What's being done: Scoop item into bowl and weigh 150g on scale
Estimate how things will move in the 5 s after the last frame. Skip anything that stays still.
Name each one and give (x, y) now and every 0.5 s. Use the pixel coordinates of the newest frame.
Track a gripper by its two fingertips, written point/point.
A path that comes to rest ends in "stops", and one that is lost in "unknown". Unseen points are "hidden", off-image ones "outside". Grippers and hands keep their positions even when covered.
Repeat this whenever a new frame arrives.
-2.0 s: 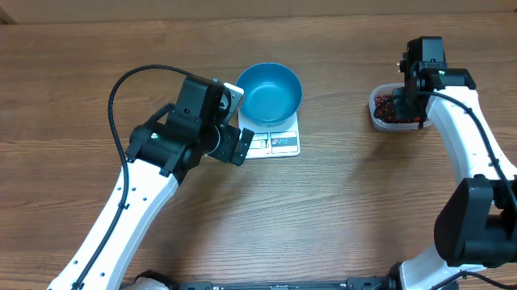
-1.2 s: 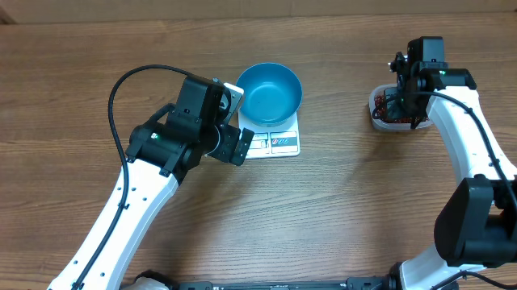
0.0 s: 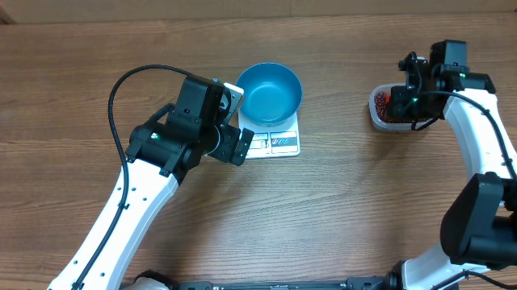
red measuring scoop: (398, 106) (397, 107) (397, 107) (397, 108) (397, 108) (405, 107) (405, 110) (407, 101) (390, 97) (358, 91) (310, 84)
robot's right gripper: (389, 107)/(389, 107) (397, 108)/(397, 108) (397, 107)/(397, 107) (404, 108)/(404, 109) (404, 109)/(404, 109) (418, 109)/(418, 109) (422, 113)/(422, 113) (430, 109)/(430, 109) (425, 104)/(425, 104) (373, 102)/(373, 102) (333, 85)/(333, 85)

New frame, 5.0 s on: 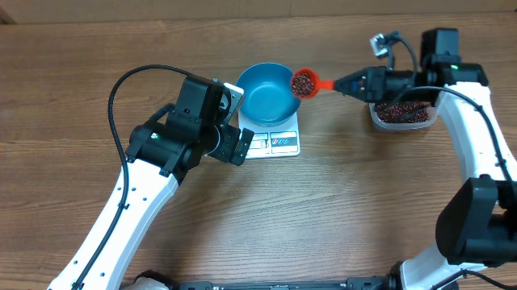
red measuring scoop: (310, 84) (280, 93) (278, 89) (276, 85) (276, 82) (278, 82) (279, 81) (279, 79) (282, 78) (283, 79) (285, 75)
robot's right gripper: (333, 85)/(333, 85) (300, 92)/(300, 92) (299, 87)/(299, 87) (296, 84)/(296, 84) (290, 86)/(290, 86) (292, 86)/(292, 86) (294, 85)/(294, 85) (287, 88)/(287, 87) (291, 86)/(291, 86) (290, 90)/(290, 90) (287, 90)/(287, 90)

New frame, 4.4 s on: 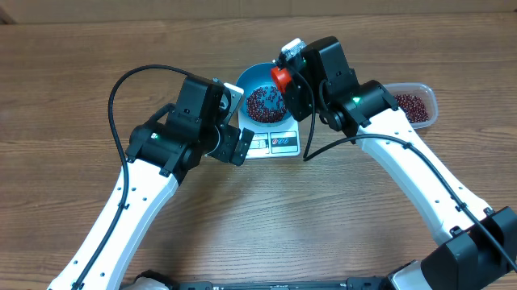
red measuring scoop: (283, 80) (285, 76) (286, 72) (334, 69) (426, 68) hidden hidden hidden (404, 110) hidden hidden
robot's right gripper: (291, 89)/(291, 89) (286, 94)/(286, 94) (289, 86)/(289, 86) (344, 62)/(344, 62) (433, 87)/(433, 87) (425, 96)/(425, 96) (409, 105)/(409, 105) (405, 106)/(405, 106) (397, 112)/(397, 112) (388, 112)/(388, 112) (384, 112)/(384, 112)

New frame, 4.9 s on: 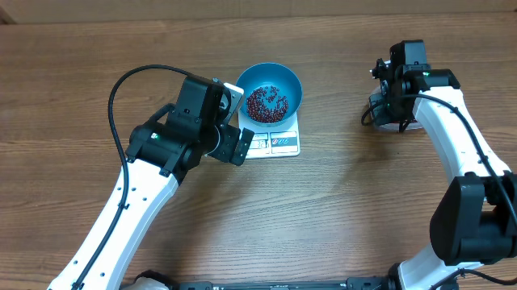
red measuring scoop: hidden hidden hidden (395, 107) (396, 107) (396, 107) (397, 107) (397, 105) (399, 104) (404, 102) (405, 96)
robot's right gripper: (384, 112)/(384, 112) (384, 112)/(384, 112) (387, 110)/(387, 110) (392, 108)/(392, 108) (397, 106)/(397, 106) (398, 106)/(398, 106) (403, 107)/(403, 107) (403, 104)/(403, 104) (411, 105)/(411, 105) (422, 104)/(422, 104) (428, 103)/(428, 103)

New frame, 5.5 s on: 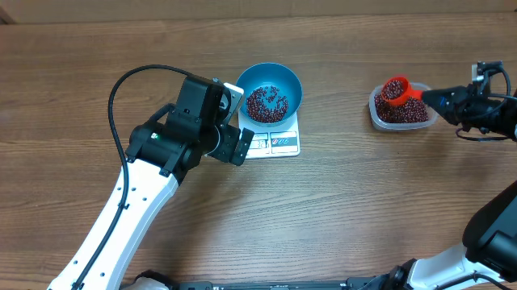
red measuring scoop: (400, 92) (371, 82) (319, 79) (287, 78) (282, 80) (279, 81) (284, 76) (284, 75) (276, 79) (280, 78) (282, 78)
robot's right gripper: (423, 96)/(423, 96) (392, 89)/(392, 89) (339, 81)/(339, 81) (312, 80)/(312, 80) (308, 81)/(308, 81) (301, 84)/(301, 84) (309, 76)/(309, 76) (310, 78)/(310, 78) (294, 83)/(294, 83) (298, 83)/(298, 83) (293, 84)/(293, 84)

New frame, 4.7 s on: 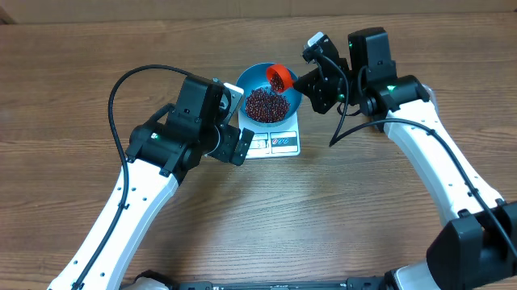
red measuring scoop: (281, 78) (282, 78) (283, 78) (284, 78) (284, 79) (285, 77) (311, 68) (378, 72) (418, 92) (420, 111) (420, 111)
robot's right gripper: (298, 83)/(298, 83) (294, 84)/(294, 84) (297, 85)/(297, 85) (297, 90)/(297, 90) (293, 91)/(293, 91) (294, 90)/(294, 90) (312, 76)/(313, 76) (408, 77)/(408, 77) (421, 93)/(421, 93) (423, 107)/(423, 107) (417, 108)/(417, 108)

